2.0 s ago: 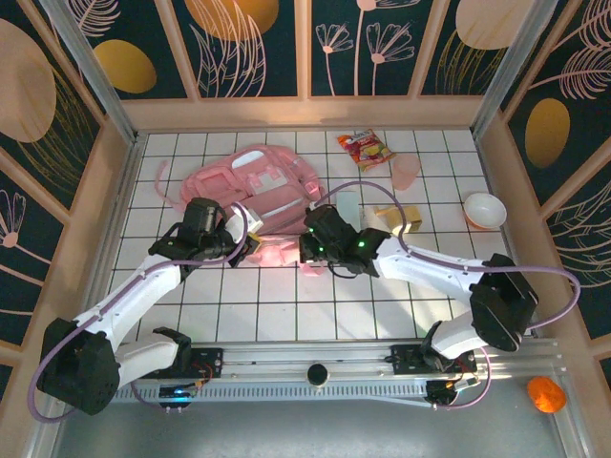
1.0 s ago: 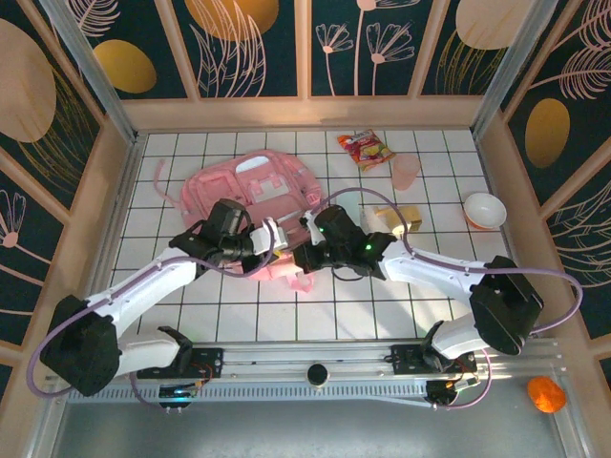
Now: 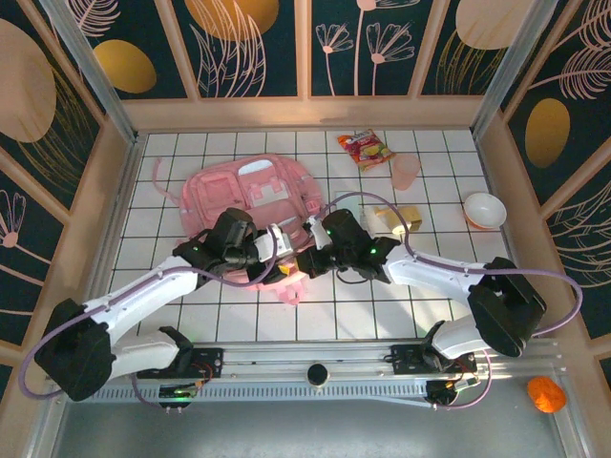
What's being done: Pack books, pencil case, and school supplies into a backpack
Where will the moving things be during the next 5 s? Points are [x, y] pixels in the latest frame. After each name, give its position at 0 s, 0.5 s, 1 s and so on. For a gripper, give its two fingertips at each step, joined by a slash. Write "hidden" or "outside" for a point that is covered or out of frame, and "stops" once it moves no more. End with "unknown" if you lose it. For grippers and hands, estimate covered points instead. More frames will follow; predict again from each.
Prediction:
pink backpack: [252, 219] [253, 219] [253, 219] [253, 221] [251, 227] [251, 235] [252, 235] [253, 234] stops
robot's left gripper: [279, 246]/[287, 269] [284, 262]/[284, 262] [284, 262]/[284, 262] [279, 258]/[279, 259] [275, 241]/[285, 263] [279, 249]/[290, 274] [280, 263]/[280, 263] [274, 265]/[274, 266] [255, 233]/[271, 261] [262, 237]/[274, 264] [259, 232]/[259, 233]
robot's right gripper: [296, 260]/[296, 260] [298, 261]/[300, 260] [299, 261]/[301, 260] [318, 245]/[318, 245] [306, 259]/[306, 259] [300, 267]/[300, 267] [315, 246]/[315, 246] [321, 218]/[321, 218] [335, 204]/[347, 200] [331, 222]/[342, 214] [334, 225]/[345, 213]

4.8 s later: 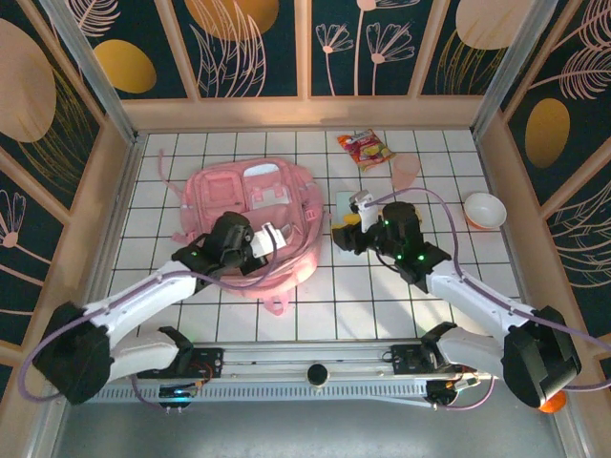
pink backpack: [253, 227] [258, 238] [258, 238] [259, 239] [260, 247] [262, 252] [262, 251] [262, 251] [264, 246] [266, 239] [266, 230]
robot's left gripper: [267, 244]/[267, 244] [256, 240]/[256, 240] [257, 237]/[257, 237] [258, 235]/[259, 235] [258, 251]/[258, 252] [258, 258]/[258, 258] [258, 259]/[258, 260] [258, 259]/[258, 259] [258, 254]/[258, 255] [259, 245]/[259, 245] [255, 230]/[255, 230]
robot's right gripper: [333, 225]/[344, 216] [328, 218]/[336, 204] [291, 257]/[295, 242] [290, 271]/[296, 256] [330, 242]/[340, 219] [319, 237]/[321, 216] [317, 244]/[316, 231] [314, 244]/[313, 235] [313, 238]/[313, 236] [317, 231]/[317, 231] [309, 236]/[309, 236]

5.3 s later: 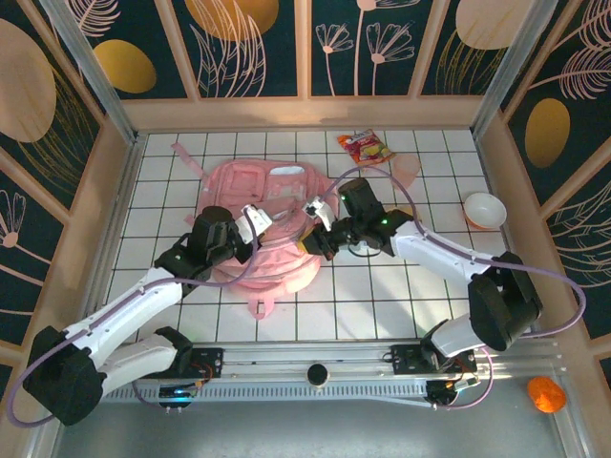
pink backpack: [265, 228] [264, 225] [270, 228] [271, 231] [270, 232] [266, 227] [264, 225] [264, 225] [267, 226] [280, 228] [291, 230]
light blue pencil case: [350, 220] [351, 220] [351, 220] [351, 220] [351, 220] [351, 220] [351, 220] [351, 220] [354, 221] [364, 226] [374, 232]
small clear glue bottle: hidden [370, 227] hidden hidden hidden [370, 227] [370, 227] [370, 227] [370, 227] hidden [387, 242]
yellow crank pencil sharpener: [401, 219] [401, 219] [401, 219] [401, 219] [401, 219] [401, 219] [401, 219] [401, 219] [401, 219] [409, 221] [420, 223]
robot's left gripper: [259, 225]/[259, 226] [262, 224]/[262, 224] [266, 225]/[266, 225] [271, 233]/[271, 233] [258, 212]/[269, 225] [244, 231]/[256, 231] [250, 247]/[262, 247] [253, 250]/[262, 251] [255, 250]/[256, 250] [243, 243]/[243, 243] [229, 227]/[230, 227]
robot's right gripper: [299, 244]/[299, 244] [281, 249]/[281, 249] [293, 244]/[303, 227] [303, 246]/[308, 224] [297, 231]/[297, 231] [282, 229]/[282, 229] [276, 234]/[277, 234] [275, 234]/[275, 234] [277, 235]/[277, 235] [305, 228]/[305, 228] [317, 229]/[318, 225]

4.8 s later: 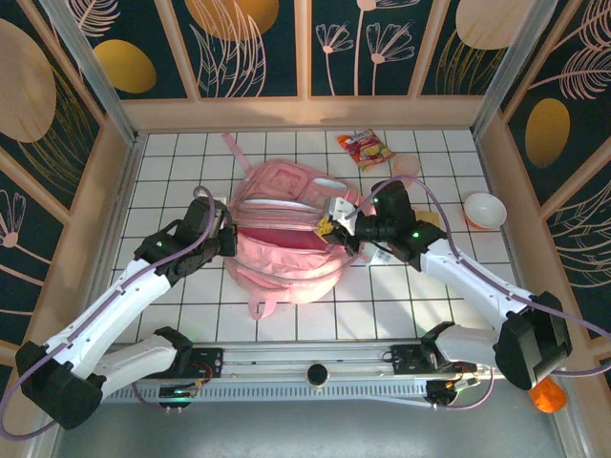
pink backpack: [292, 232] [289, 226] [289, 224] [289, 221] [289, 219] [291, 225] [292, 225] stops
light blue pencil case: [374, 232] [374, 232] [376, 232] [377, 232] [378, 233] [378, 237] [382, 240] stops
robot's left gripper: [226, 233]/[227, 233] [240, 230]/[240, 230] [241, 231]/[241, 231] [242, 231]/[242, 231] [240, 230]/[240, 230] [224, 213]/[224, 213] [227, 206]/[231, 207] [217, 182]/[237, 198] [255, 216]/[258, 244] [265, 216]/[263, 244] [271, 229]/[266, 256]
robot's right gripper: [317, 228]/[317, 228] [301, 234]/[310, 213] [297, 228]/[309, 205] [276, 235]/[286, 210] [269, 222]/[269, 222] [295, 225]/[295, 224] [304, 232]/[304, 232] [303, 233]/[303, 232] [309, 245]/[310, 233] [310, 244]/[312, 228] [313, 248]/[315, 231]

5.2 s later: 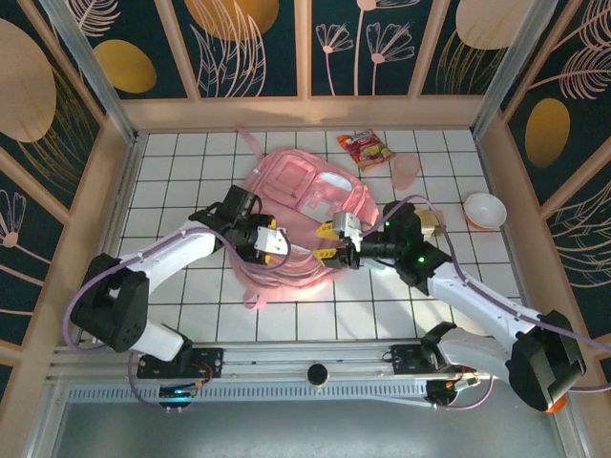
pink backpack: [297, 225] [294, 224] [278, 229] [273, 229] stops
light blue pencil case: [384, 241] [385, 241] [388, 241] [385, 243] [376, 240] [371, 240] [370, 239] [357, 191] [293, 241] [276, 240] [270, 236]
robot's left gripper: [272, 229]/[268, 255] [263, 224]/[263, 224] [254, 207]/[254, 207] [253, 206]/[253, 206] [253, 203]/[253, 203] [253, 202]/[253, 202] [253, 202]/[254, 202] [253, 201]/[253, 201] [255, 202]/[256, 203] [260, 203]/[260, 203] [256, 199]/[256, 199]
robot's right gripper: [314, 250]/[316, 233] [324, 225]/[337, 218] [334, 233]/[351, 238] [383, 225]/[405, 237] [364, 213]/[386, 221] [357, 226]/[383, 229] [359, 234]/[378, 233] [343, 195]/[363, 184] [293, 261]/[291, 238] [285, 234]/[280, 214] [288, 231]/[297, 203]

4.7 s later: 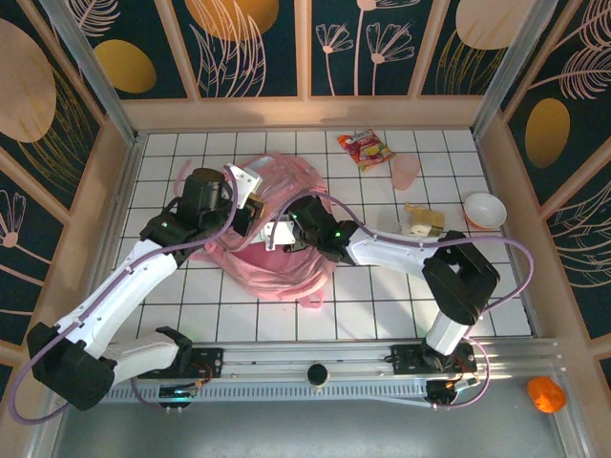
light blue pencil case: [270, 233] [270, 238] [270, 241] [270, 239] hidden hidden hidden [260, 220] stops
yellow crank pencil sharpener: [425, 222] [425, 222] [425, 222] [425, 222] [425, 222] [425, 222] [425, 222] [425, 222] [424, 221] [411, 210] [329, 221]
robot's right gripper: [284, 233]/[281, 208] [292, 229]/[304, 214] [282, 266]/[293, 260] [272, 259]/[280, 256] [261, 233]/[271, 229] [300, 235]/[317, 231] [420, 206]/[452, 218] [425, 213]/[456, 222] [412, 216]/[441, 220] [409, 212]/[437, 215] [307, 212]/[334, 212]

